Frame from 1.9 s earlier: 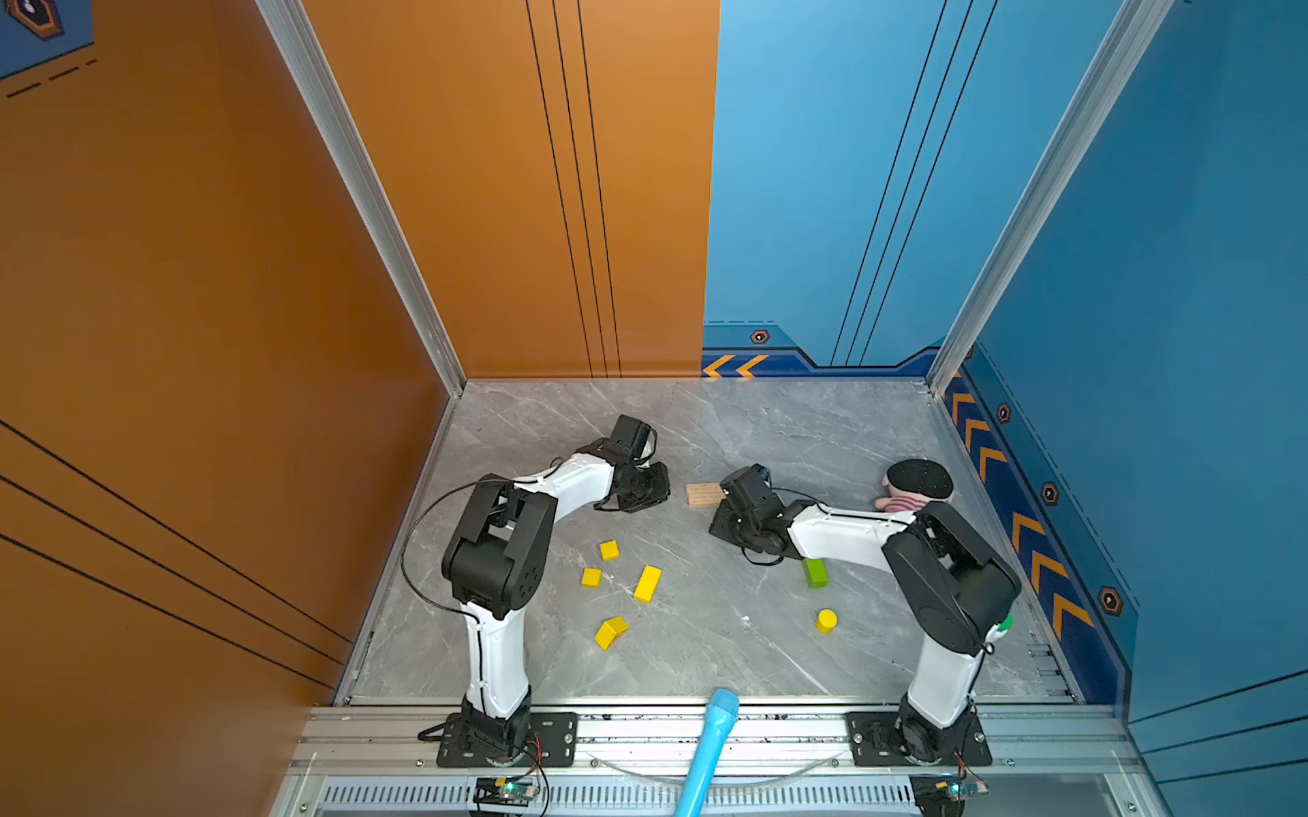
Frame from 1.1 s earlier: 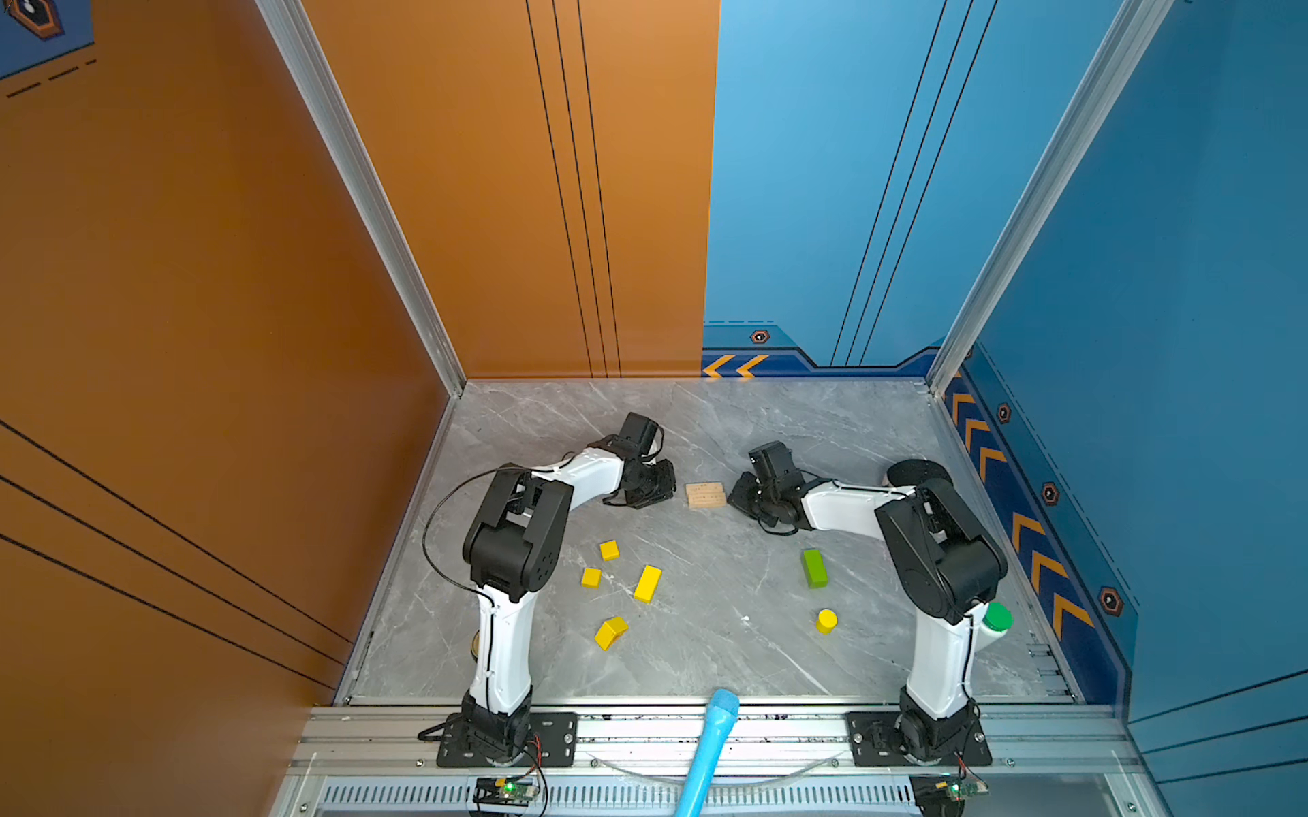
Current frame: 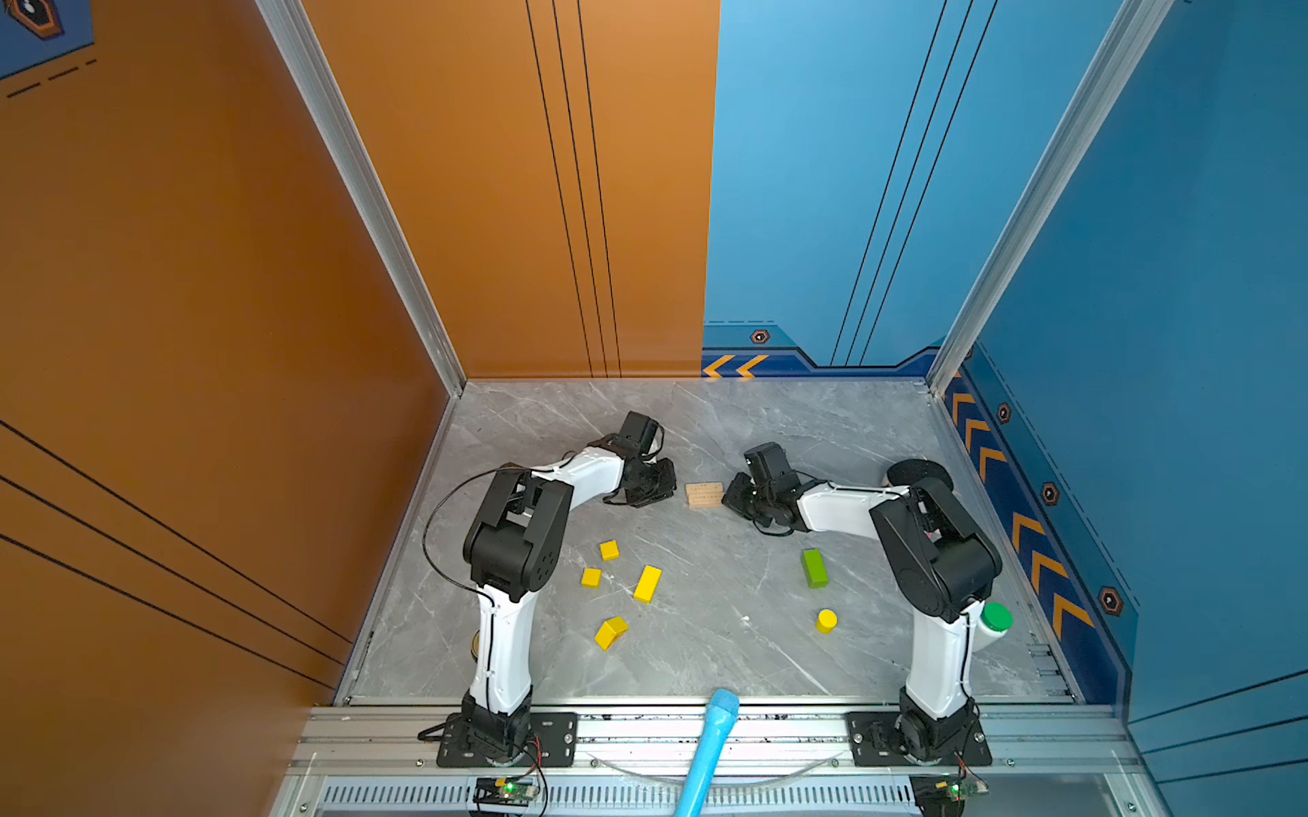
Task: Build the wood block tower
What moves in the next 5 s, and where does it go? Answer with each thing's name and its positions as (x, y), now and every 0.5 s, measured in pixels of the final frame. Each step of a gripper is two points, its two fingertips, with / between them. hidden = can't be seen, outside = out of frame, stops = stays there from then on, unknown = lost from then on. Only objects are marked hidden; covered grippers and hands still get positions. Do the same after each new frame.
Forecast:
robot's right gripper: (728, 499)/(729, 500) (728, 499)/(728, 500) (726, 499)/(727, 499) (756, 505)/(756, 506) (798, 503)/(804, 507) (809, 566)/(848, 588) (809, 584)/(853, 604) (794, 566)/(833, 583) (772, 568)/(809, 582) (767, 557)/(802, 568) (781, 552)/(825, 556)

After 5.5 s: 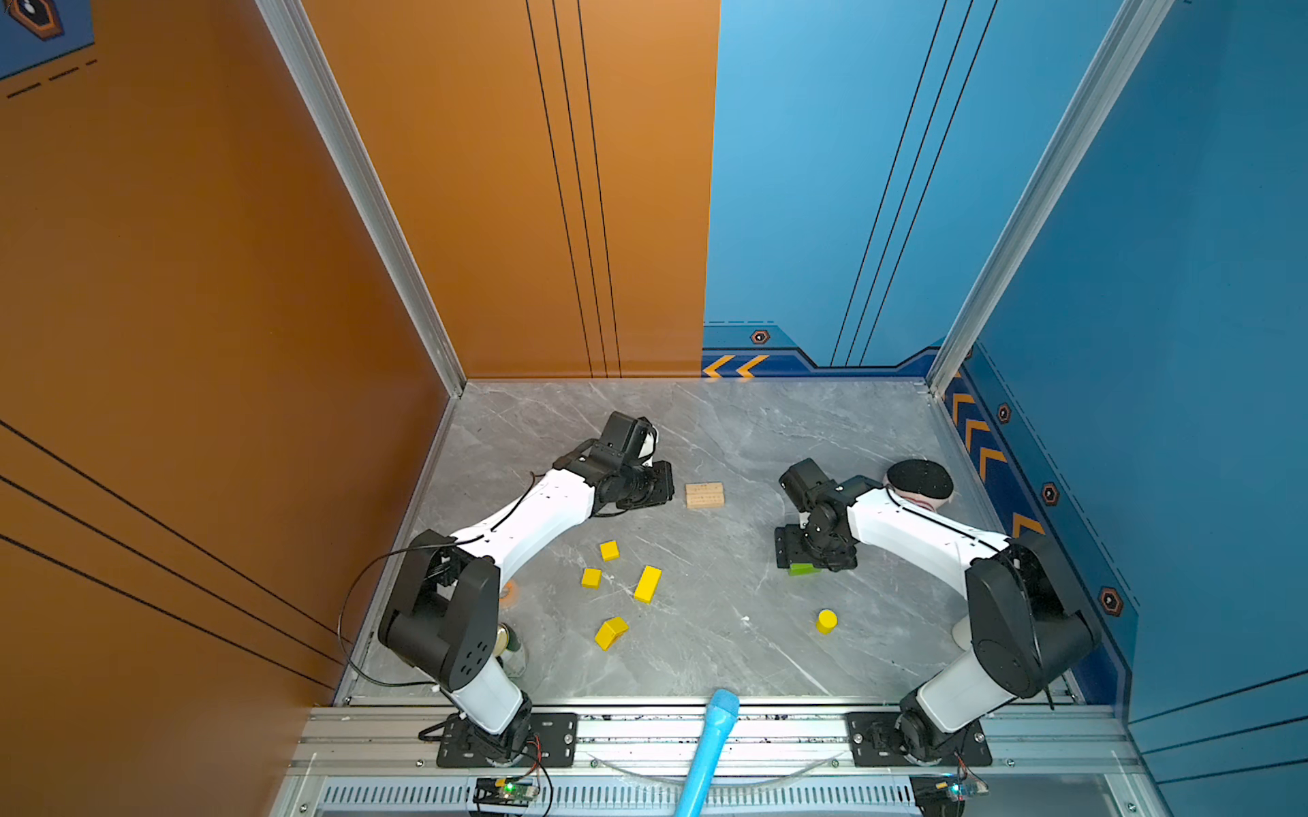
green rectangular block: (803, 564) (803, 560) (803, 556) hidden (740, 488) (715, 488) stops
robot's left gripper: (672, 491)/(674, 491) (672, 492)/(674, 492) (672, 494)/(672, 494) (668, 492)/(669, 492) (649, 490)/(650, 490) (637, 492)/(638, 492) stops
robot's right gripper: (783, 561)/(827, 562) (783, 563)/(822, 563) (787, 564)/(818, 564) (773, 533)/(803, 534) (731, 494)/(760, 493) (703, 490)/(731, 488) (698, 486)/(727, 484) stops

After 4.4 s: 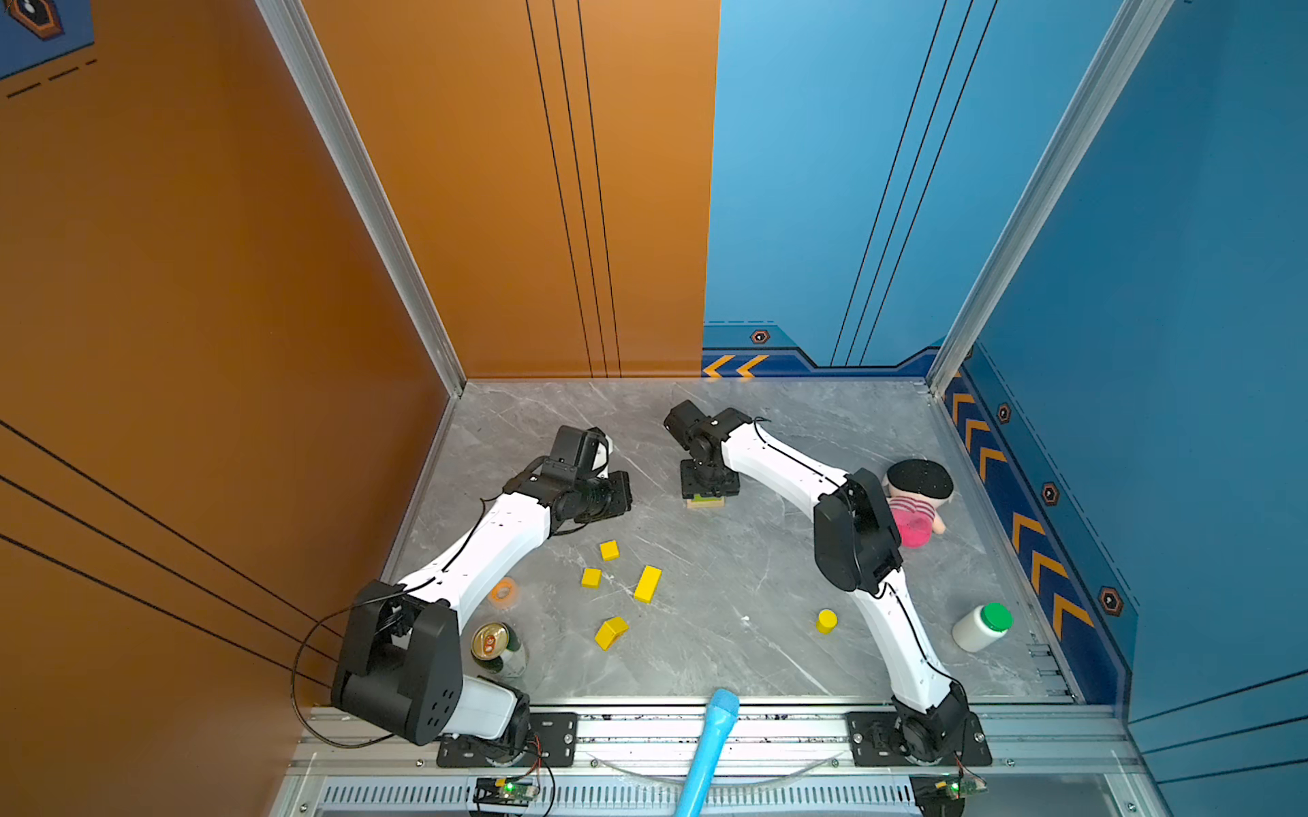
robot's left gripper: (630, 499)/(631, 499) (629, 499)/(630, 499) (628, 500)/(629, 499) (627, 500)/(628, 500) (627, 501)/(628, 501) (627, 501)/(628, 500) (626, 500)/(627, 500) (616, 503)/(631, 498) (591, 550)/(619, 547) (578, 583)/(608, 581) (580, 587)/(605, 586)
robot's right gripper: (693, 493)/(721, 491) (691, 490)/(719, 488) (691, 491)/(719, 489) (689, 492)/(721, 489) (689, 493)/(722, 491) (689, 495)/(724, 492) (687, 495)/(725, 492) (687, 468)/(731, 468) (705, 485)/(749, 486) (731, 481)/(774, 486) (737, 483)/(778, 489)

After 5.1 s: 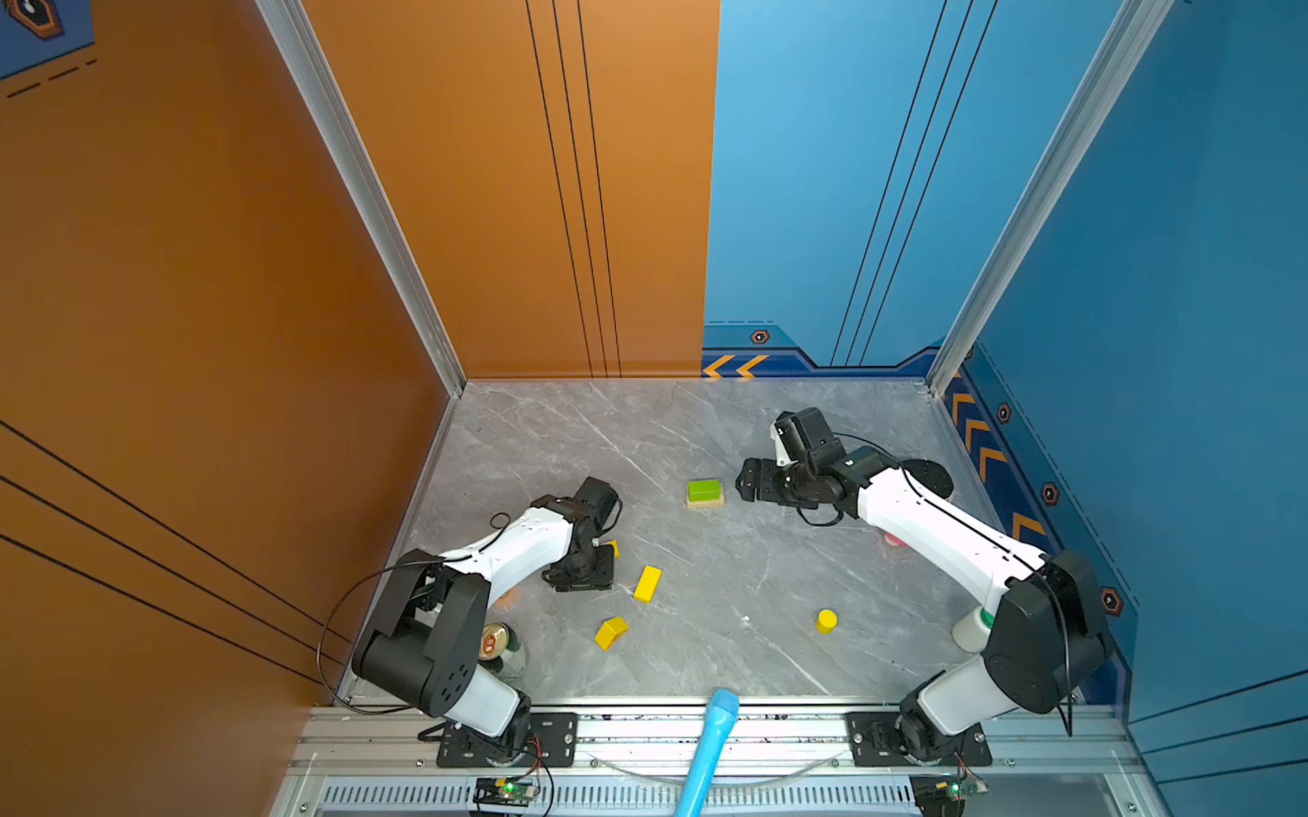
robot's left gripper: (579, 587)/(604, 586) (585, 586)/(603, 585) (588, 585)/(607, 584) (588, 582)/(611, 581) (591, 580)/(611, 579) (591, 580)/(611, 579) (594, 581)/(610, 580) (600, 569)/(615, 569) (638, 512)/(653, 511) (683, 490)/(697, 490) (694, 486)/(707, 485)
robot's right gripper: (738, 484)/(779, 490) (738, 485)/(780, 491) (738, 487)/(780, 494) (739, 488)/(781, 494) (739, 488)/(781, 494) (740, 488)/(781, 495) (740, 491)/(782, 497) (747, 488)/(788, 495) (769, 490)/(810, 501) (804, 499)/(843, 516) (813, 502)/(850, 521)

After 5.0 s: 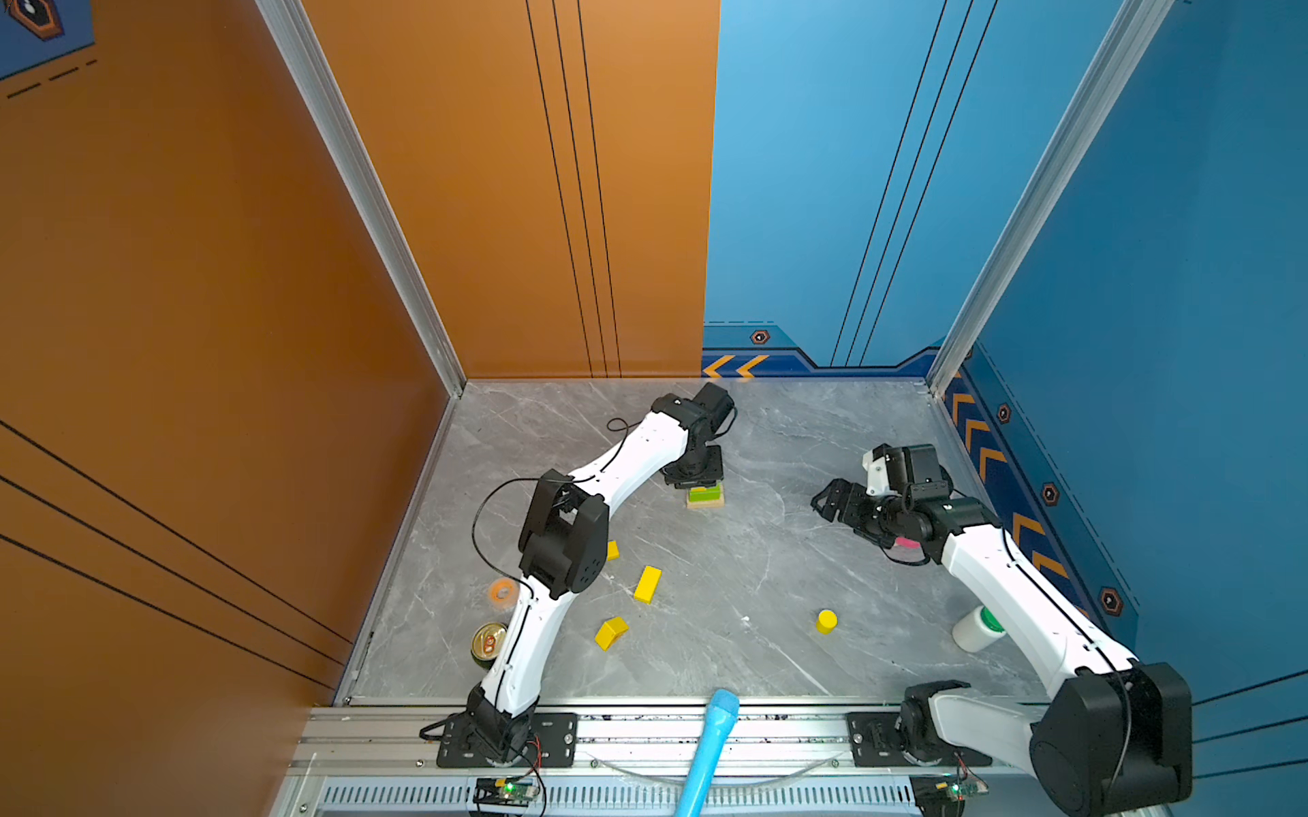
robot's left gripper: (694, 486)/(707, 485) (694, 485)/(707, 484) (693, 487)/(707, 486) (692, 487)/(709, 485) (691, 487)/(711, 485) (687, 467)/(710, 465) (641, 480)/(666, 477) (595, 535)/(626, 530) (599, 548)/(629, 541) stops
robot's right gripper: (813, 502)/(850, 521) (814, 500)/(850, 519) (813, 500)/(849, 520) (814, 500)/(850, 520) (814, 500)/(850, 520) (814, 500)/(850, 520) (799, 504)/(835, 519) (780, 503)/(818, 515) stops

